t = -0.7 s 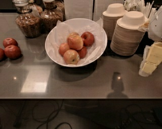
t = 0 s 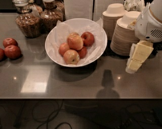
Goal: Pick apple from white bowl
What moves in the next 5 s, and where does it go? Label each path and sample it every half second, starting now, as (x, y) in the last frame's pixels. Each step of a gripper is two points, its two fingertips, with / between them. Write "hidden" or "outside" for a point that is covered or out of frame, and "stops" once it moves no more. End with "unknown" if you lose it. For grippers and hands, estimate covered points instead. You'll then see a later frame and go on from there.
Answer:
robot gripper: (130, 72)/(128, 27) (126, 72)/(126, 27) (114, 67)/(118, 23) (103, 63)/(110, 22) (95, 61)/(103, 22) (88, 59)/(97, 22) (80, 56)/(90, 22) (73, 54)/(82, 23) (70, 53)/(78, 25) (69, 52)/(76, 28) (70, 52)/(77, 31)

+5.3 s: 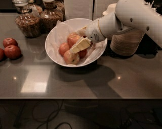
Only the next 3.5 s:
red-yellow apple: (75, 42) (76, 42) (76, 42) (75, 42) (75, 42) (75, 40) (76, 32) (77, 26)
robot gripper: (71, 51)/(77, 33) (73, 52)/(78, 34) (73, 51)/(78, 34) (73, 48)/(77, 35) (73, 48)/(77, 35) (73, 46)/(78, 34) (74, 39)/(79, 26) (76, 34)/(80, 20)

